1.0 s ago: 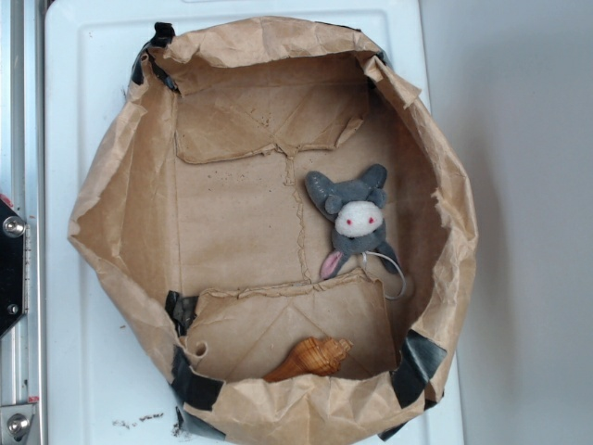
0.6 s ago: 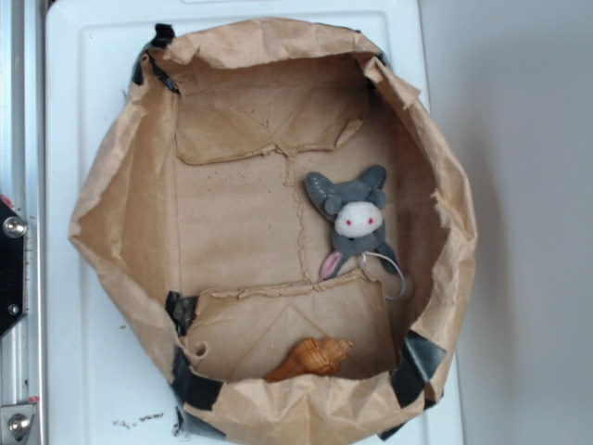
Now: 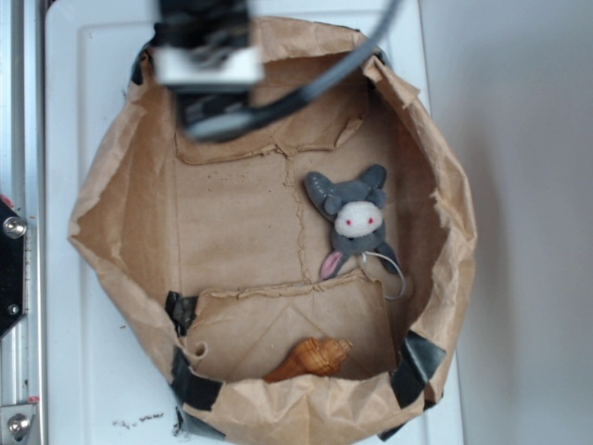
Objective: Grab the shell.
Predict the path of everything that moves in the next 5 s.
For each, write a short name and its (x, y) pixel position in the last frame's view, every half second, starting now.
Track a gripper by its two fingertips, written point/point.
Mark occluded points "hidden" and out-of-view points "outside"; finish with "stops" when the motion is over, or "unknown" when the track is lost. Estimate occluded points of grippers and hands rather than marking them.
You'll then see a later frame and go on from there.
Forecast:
black robot gripper: outside outside (363, 82)/(434, 108) (324, 109)/(395, 130) (299, 127)/(371, 143) (287, 141)/(357, 158) (282, 216)/(352, 231) (284, 261)/(354, 266) (279, 299)/(348, 296) (294, 329)/(360, 325) (298, 335)/(363, 336)

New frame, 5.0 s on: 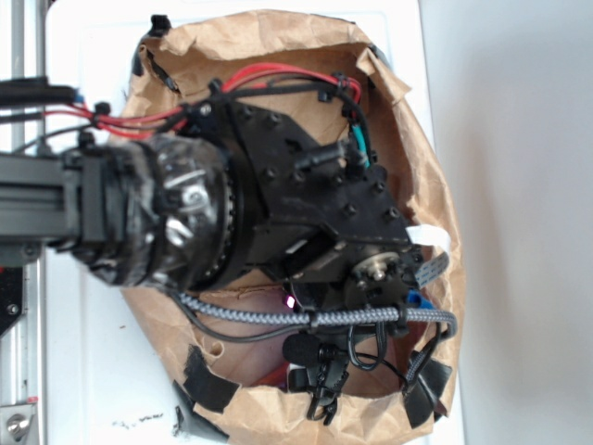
orange spiral shell: (304, 363) (300, 360) (287, 342) (285, 346) (276, 357) (271, 341) (271, 341) (267, 345) hidden hidden (262, 359)
black robot gripper: (298, 335)/(363, 336) (283, 340)/(345, 337) (317, 340)/(372, 347) (331, 339)/(383, 351) (332, 338)/(391, 348) (316, 291)/(385, 301) (287, 286)/(356, 301) (244, 327)/(312, 336) (283, 357)/(345, 360) (295, 360)/(359, 368) (303, 362)/(368, 374)

